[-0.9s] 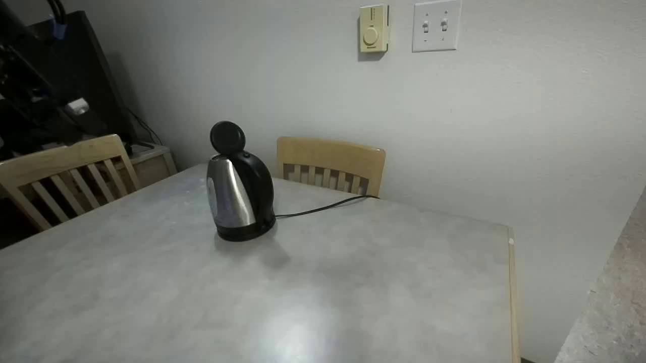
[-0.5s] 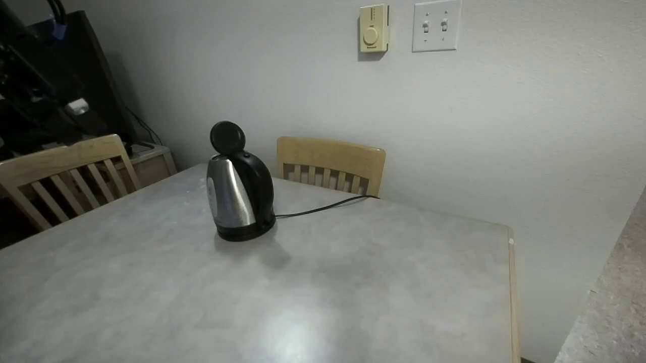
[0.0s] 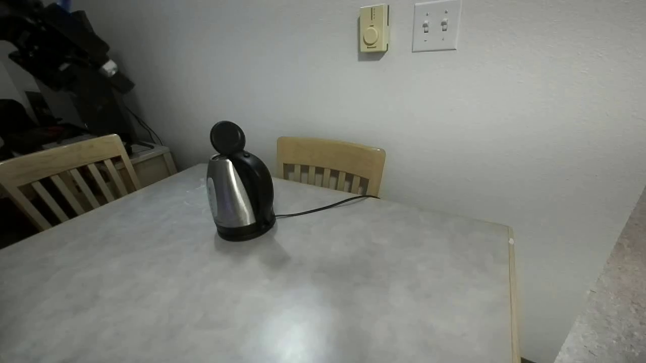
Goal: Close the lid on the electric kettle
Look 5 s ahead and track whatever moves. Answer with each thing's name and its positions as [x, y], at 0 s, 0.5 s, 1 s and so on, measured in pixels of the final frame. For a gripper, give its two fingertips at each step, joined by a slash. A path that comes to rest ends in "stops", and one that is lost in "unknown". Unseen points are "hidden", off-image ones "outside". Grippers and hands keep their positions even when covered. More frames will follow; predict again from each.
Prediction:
gripper: [130, 89]/[103, 104] [171, 64]/[141, 70] [192, 80]/[161, 76] [197, 86]/[166, 79] [228, 81]/[199, 73] [234, 112]/[209, 105] [205, 119]/[183, 115] [210, 119]/[189, 114] [222, 127]/[202, 120] [225, 138]/[215, 136] [224, 133]/[224, 133]

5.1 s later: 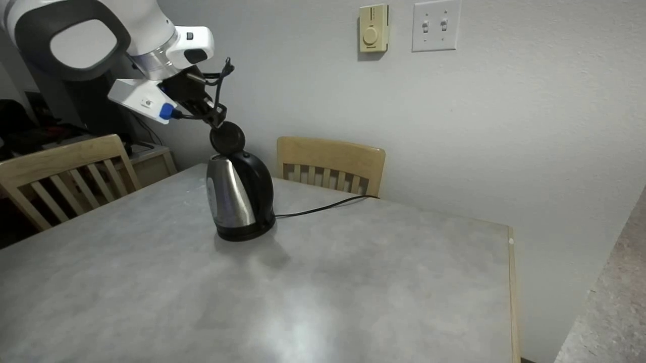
round black kettle lid: [227, 138] [225, 141] [225, 146] [225, 153] stops
gripper: [222, 132]/[221, 132] [221, 129]/[221, 129] [225, 141]/[224, 141] [224, 151]/[224, 151] [224, 152]/[224, 152] [227, 153]/[226, 153] [227, 154]/[227, 154] [229, 152]/[229, 152] [223, 147]/[222, 147] [211, 138]/[210, 137] [202, 130]/[201, 130]

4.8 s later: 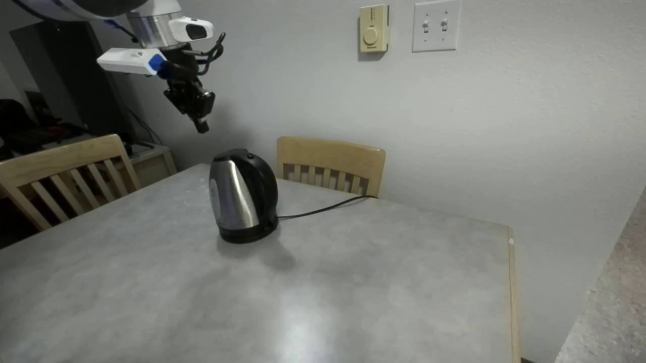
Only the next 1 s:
gripper: [204, 131]/[204, 131] [204, 133]/[196, 131] [209, 134]/[186, 130]

